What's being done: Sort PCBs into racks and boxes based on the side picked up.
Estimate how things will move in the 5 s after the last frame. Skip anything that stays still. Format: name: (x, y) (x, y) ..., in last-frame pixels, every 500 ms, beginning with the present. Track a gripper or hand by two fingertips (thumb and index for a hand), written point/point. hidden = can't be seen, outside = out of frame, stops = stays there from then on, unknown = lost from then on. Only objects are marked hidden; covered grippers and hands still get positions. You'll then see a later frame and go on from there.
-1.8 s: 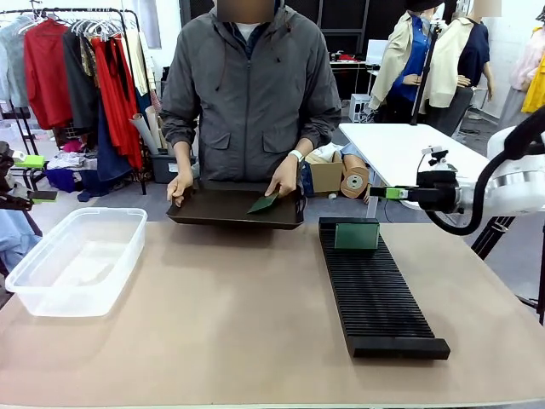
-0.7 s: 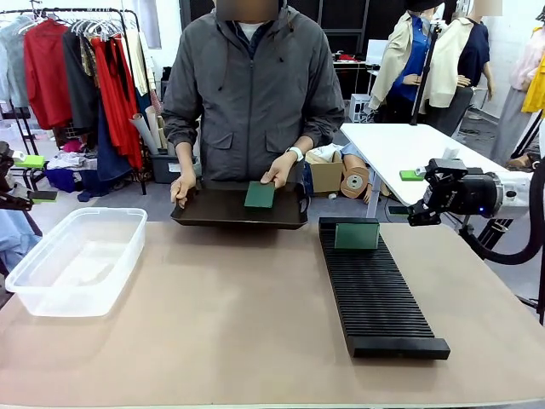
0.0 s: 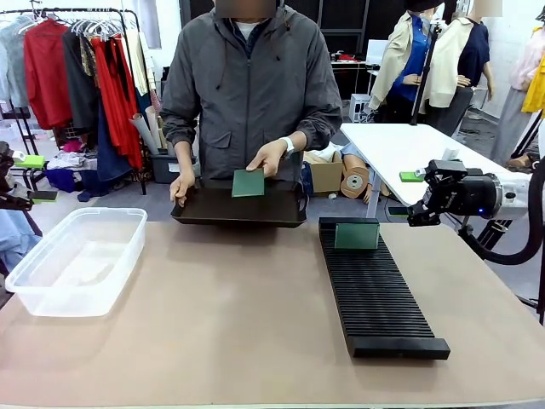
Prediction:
green circuit board: (248, 182) (232, 189) (223, 193) (222, 192) (220, 193) (220, 197) (223, 200) (222, 198) (225, 197) stops
hand on the left: (178, 195)/(172, 200) (174, 196)/(168, 201) (170, 197)/(164, 202) (169, 197)/(163, 202) (167, 196)/(160, 201) (168, 197)/(161, 202) (171, 198)/(165, 203) stops
hand on the right: (248, 170)/(261, 174) (233, 173)/(248, 178) (224, 175)/(240, 180) (222, 174)/(238, 179) (221, 174)/(237, 179) (221, 178)/(237, 182) (224, 180)/(240, 185) stops
robot's left gripper: (42, 164)/(55, 195) (43, 164)/(56, 195) (91, 163)/(104, 193) (144, 179)/(154, 207) (178, 175)/(185, 202) (204, 174)/(208, 202) (224, 180)/(226, 207) (227, 185)/(228, 208) (231, 190)/(232, 201) (231, 193)/(231, 194) (231, 194)/(231, 194)

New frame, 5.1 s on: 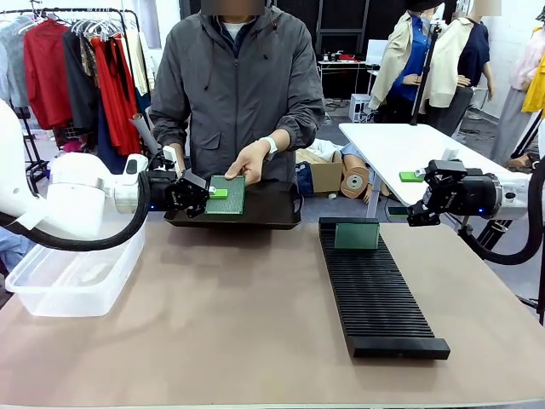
green circuit board: (226, 194) (226, 194) (226, 194) (226, 194) (226, 194) (226, 194) (186, 194) (130, 203) (90, 213) (87, 230) (100, 245)
hand on the right: (227, 177)/(242, 181) (227, 177)/(242, 181) (235, 172)/(244, 182) (289, 192)/(297, 200) (300, 197)/(298, 202) (301, 196)/(296, 201) (300, 197)/(296, 202) (302, 200)/(299, 205) (308, 203)/(305, 207) (311, 206)/(308, 209) (311, 208)/(309, 210)
robot's left gripper: (231, 194)/(231, 194) (231, 194)/(231, 194) (231, 194)/(231, 194) (231, 194)/(231, 194) (231, 194)/(231, 194) (231, 194)/(231, 194) (197, 191)/(196, 192) (131, 203)/(131, 203) (84, 215)/(83, 215) (89, 234)/(89, 234) (102, 247)/(101, 248)

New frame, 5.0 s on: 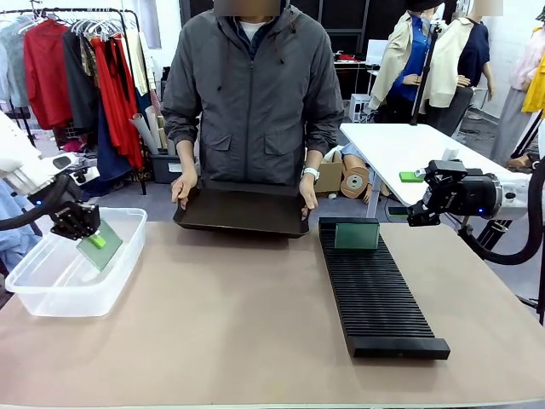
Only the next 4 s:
green circuit board: (100, 245) (106, 251) (106, 259) (100, 275) stops
robot's left gripper: (102, 247)/(101, 248) (111, 256)/(111, 257) (114, 255)/(106, 258) (113, 234)/(92, 244) (100, 215)/(73, 226) (102, 217)/(75, 228) (103, 219)/(77, 230) (100, 179)/(90, 207) (92, 158)/(99, 194)

